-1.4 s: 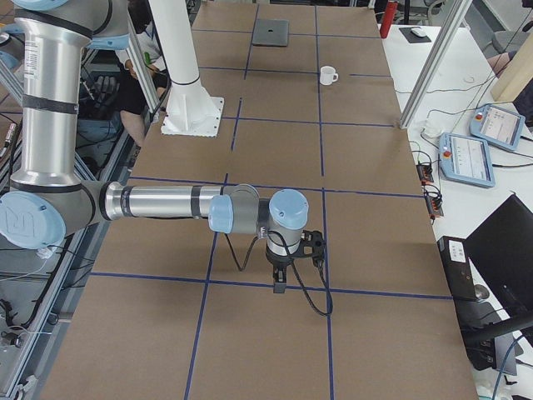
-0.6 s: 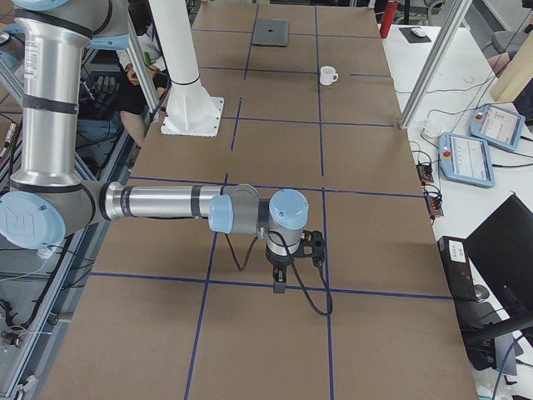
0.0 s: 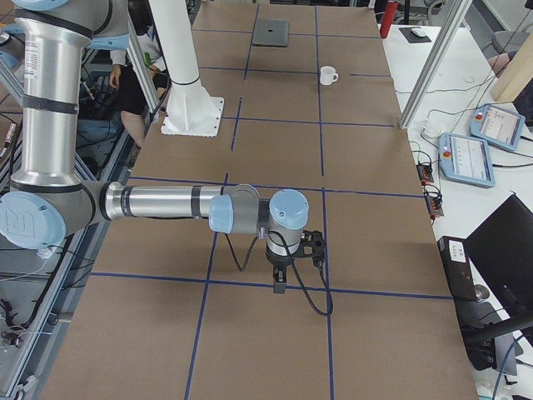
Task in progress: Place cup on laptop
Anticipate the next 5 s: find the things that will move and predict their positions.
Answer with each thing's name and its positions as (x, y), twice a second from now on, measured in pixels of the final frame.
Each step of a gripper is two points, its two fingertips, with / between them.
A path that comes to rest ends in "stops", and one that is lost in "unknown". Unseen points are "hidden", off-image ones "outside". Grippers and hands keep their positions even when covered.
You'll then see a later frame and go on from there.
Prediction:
white cup: (328, 76) (328, 76) (328, 76) (328, 76) (327, 76) (320, 69) (308, 52) (296, 36) (282, 26) (274, 24) (271, 25)
right gripper: outside outside outside (337, 80)/(337, 77) (335, 83)/(335, 80) (328, 76)/(328, 74) (316, 59)/(316, 57) (304, 42)/(304, 40) (290, 31)/(290, 30) (281, 29)/(281, 27) (279, 29)/(279, 27)

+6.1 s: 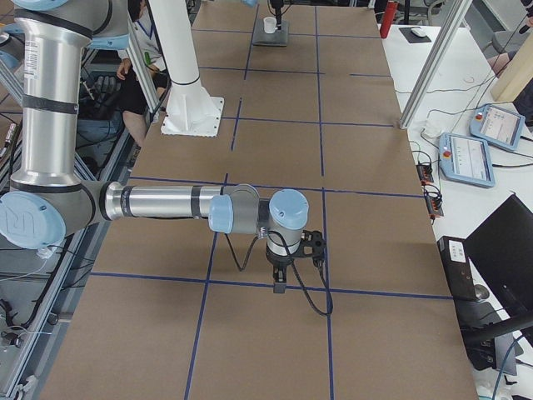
right gripper: (279, 30)/(279, 27) (281, 18)/(281, 15) outside outside outside outside outside outside outside outside outside

